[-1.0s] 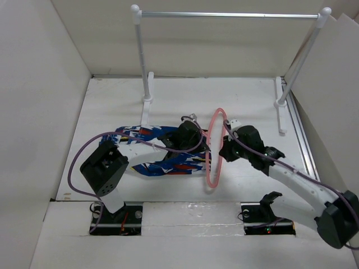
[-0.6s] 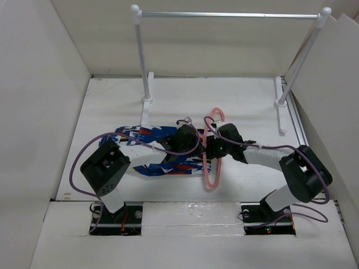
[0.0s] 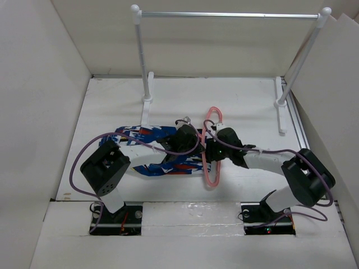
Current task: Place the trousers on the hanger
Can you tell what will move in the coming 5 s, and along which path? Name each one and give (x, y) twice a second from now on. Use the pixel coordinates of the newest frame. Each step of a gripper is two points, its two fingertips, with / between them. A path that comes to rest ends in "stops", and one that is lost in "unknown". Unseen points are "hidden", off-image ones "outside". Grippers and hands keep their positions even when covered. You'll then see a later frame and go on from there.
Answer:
blue patterned trousers: (156, 150) (161, 150) (194, 145) (195, 146) (195, 143) (195, 139) (192, 129) (194, 117) (209, 110) (257, 83) (279, 77)
pink plastic hanger: (211, 146) (207, 145) (193, 146) (189, 145) (192, 134) (195, 121) (192, 114) (192, 104) (208, 93) (260, 59) (283, 43)
robot's left gripper: (203, 149)/(205, 149) (199, 149)/(200, 148) (185, 149)/(186, 149) (182, 147)/(183, 147) (191, 137)/(193, 137) (193, 115)/(195, 114) (193, 116)/(195, 116) (192, 100)/(195, 100) (191, 67)/(208, 66) (175, 108)/(191, 107) (176, 117)/(191, 116)
robot's right gripper: (204, 156)/(210, 155) (209, 150)/(209, 150) (243, 141)/(243, 141) (245, 144)/(245, 144) (241, 144)/(248, 144) (201, 135)/(210, 127) (181, 141)/(186, 138) (180, 131)/(181, 131) (199, 114)/(200, 114) (251, 76)/(251, 77) (264, 60)/(264, 61)

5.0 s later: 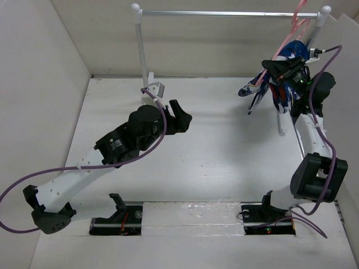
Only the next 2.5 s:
pink plastic hanger: (284, 42) (286, 46) (290, 50) (292, 52) stops
robot's left gripper: (176, 117)/(191, 116) (178, 118)/(193, 118) (177, 119)/(193, 118) (175, 119)/(192, 118) (163, 98)/(181, 95) (156, 141)/(172, 139)
robot's right gripper: (264, 60)/(264, 61) (255, 69)/(255, 70) (270, 66)/(270, 67) (284, 65)/(286, 69) (275, 59)/(290, 55) (228, 144)/(242, 137)

